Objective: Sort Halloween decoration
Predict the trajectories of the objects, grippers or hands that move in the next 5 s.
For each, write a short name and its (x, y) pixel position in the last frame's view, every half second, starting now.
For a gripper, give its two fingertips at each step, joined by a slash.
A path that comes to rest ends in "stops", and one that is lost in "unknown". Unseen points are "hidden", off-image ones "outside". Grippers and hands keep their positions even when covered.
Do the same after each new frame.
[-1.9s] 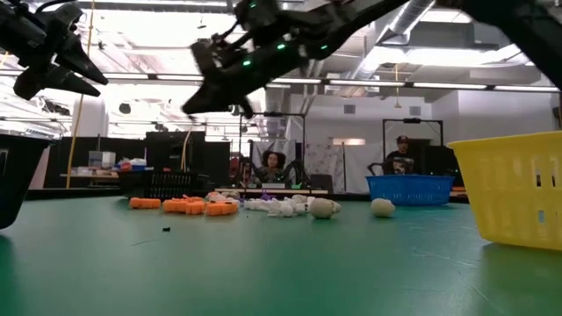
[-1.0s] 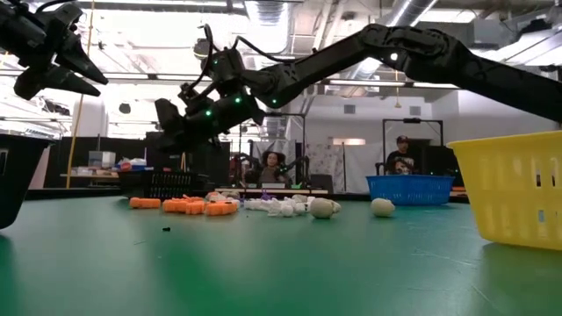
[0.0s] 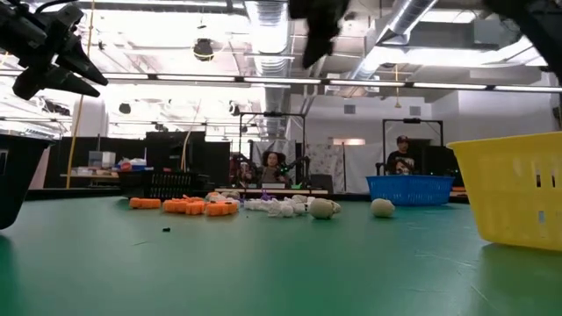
robot's right gripper: (305, 61)/(306, 66) (367, 82)/(368, 86) (338, 142)/(341, 146) (320, 199)/(325, 197) (314, 218)/(319, 214) (317, 217)/(318, 217) (328, 167)/(329, 168) (276, 106)/(277, 107) (208, 100)/(209, 101) (166, 118)/(167, 119) (163, 142)/(173, 147)

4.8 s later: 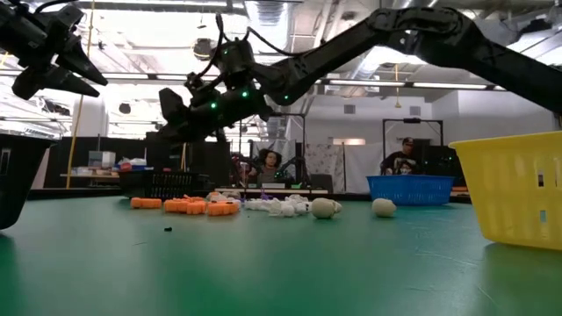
robot's left gripper: (100, 95)/(107, 85) (100, 95)/(107, 85) (100, 95)/(107, 85) (99, 96)/(106, 86) (96, 99)/(105, 89) (93, 102)/(101, 93) stops
robot's right gripper: (159, 135)/(164, 138) (168, 127)/(180, 136) (270, 69)/(272, 76) (331, 113)/(332, 119) (306, 190)/(307, 189) (287, 208)/(288, 203) (296, 216)/(297, 215) (291, 206)/(291, 206) (246, 142)/(246, 142) (286, 173)/(290, 173) (296, 192)/(299, 188)

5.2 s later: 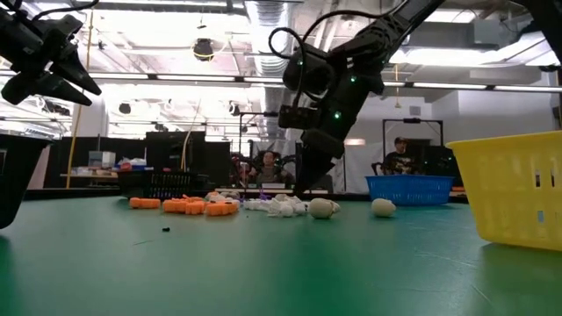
robot's right gripper: (294, 197)/(296, 193) (292, 215)/(294, 210) (296, 214)/(297, 213) (294, 208)/(294, 208) (264, 170)/(264, 170) (272, 145)/(273, 147) (307, 81)/(308, 85) (312, 123)/(321, 130) (297, 176)/(312, 177) (298, 205)/(317, 205) (301, 202)/(311, 201)

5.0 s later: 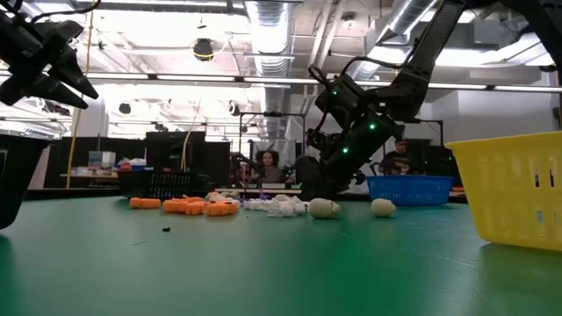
small black toy spider: hidden hidden hidden hidden hidden hidden (299, 198) (256, 153) (222, 92) (181, 102) hidden
robot's right gripper: (301, 202)/(311, 201) (304, 202)/(304, 202) (282, 165)/(284, 165) (284, 181)/(302, 183) (284, 197)/(302, 195) (296, 203)/(304, 202) (296, 202)/(297, 201) (249, 151)/(249, 151) (223, 87)/(223, 87) (186, 89)/(187, 89) (153, 130)/(155, 132)

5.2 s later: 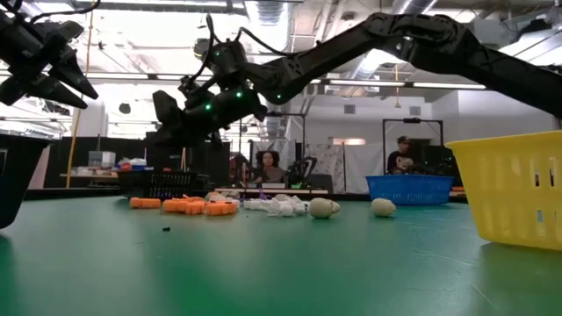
small beige toy skull: (383, 208) (383, 208) (383, 208) (383, 208) (383, 208) (383, 208) (383, 208) (383, 208) (393, 208) (407, 209) (404, 208)
robot's right gripper: (153, 140)/(160, 143) (156, 35)/(153, 53) outside outside/(182, 4) (175, 32)/(169, 50) (242, 80)/(242, 87) (343, 72)/(339, 82) (384, 124)/(377, 132) (386, 204)/(370, 205) (416, 222)/(396, 218) (420, 212)/(401, 210)

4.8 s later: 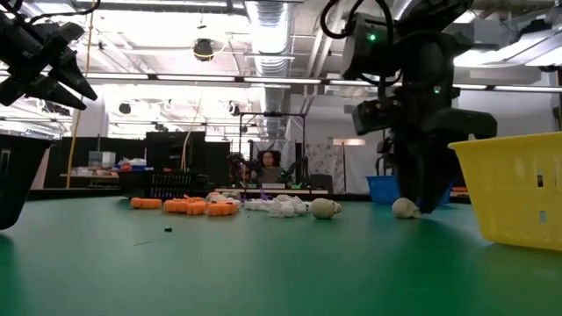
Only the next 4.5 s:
small beige toy skull: (406, 208) (402, 209) (398, 209) (389, 199) (383, 176) (390, 161) hidden hidden hidden hidden
robot's right gripper: (426, 214)/(407, 210) (419, 217)/(398, 214) (403, 233)/(394, 230) (392, 228)/(389, 226) (364, 170)/(365, 171) (395, 153)/(401, 153) (401, 154)/(412, 154) (361, 142)/(372, 147) (319, 107)/(319, 116) (320, 178)/(311, 180)

